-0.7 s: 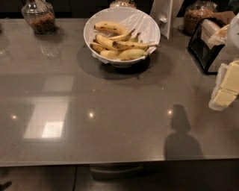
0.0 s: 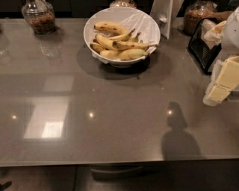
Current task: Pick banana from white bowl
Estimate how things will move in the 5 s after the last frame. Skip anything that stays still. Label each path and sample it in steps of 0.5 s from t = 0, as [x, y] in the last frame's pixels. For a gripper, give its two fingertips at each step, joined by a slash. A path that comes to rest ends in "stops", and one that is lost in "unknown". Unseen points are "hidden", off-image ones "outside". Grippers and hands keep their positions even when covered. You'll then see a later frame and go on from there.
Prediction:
robot gripper: [208, 103]/[205, 37] [185, 91]/[185, 31] [162, 77]/[164, 23] [151, 69]/[154, 16] [145, 66]/[147, 12] [140, 66]/[140, 9] [133, 66]/[131, 7] [124, 56]/[123, 20] [118, 52]/[118, 27] [115, 51]/[114, 30] [114, 50]/[113, 31]

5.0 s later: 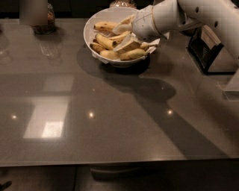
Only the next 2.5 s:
slim yellow banana: [122, 37] [123, 37] [123, 37] [124, 36] [125, 32] [125, 27]
robot gripper: [114, 50]/[113, 31] [114, 49]/[113, 33] [114, 48]/[114, 34] [115, 46]/[116, 33] [114, 42]/[113, 32] [112, 39]/[111, 29]

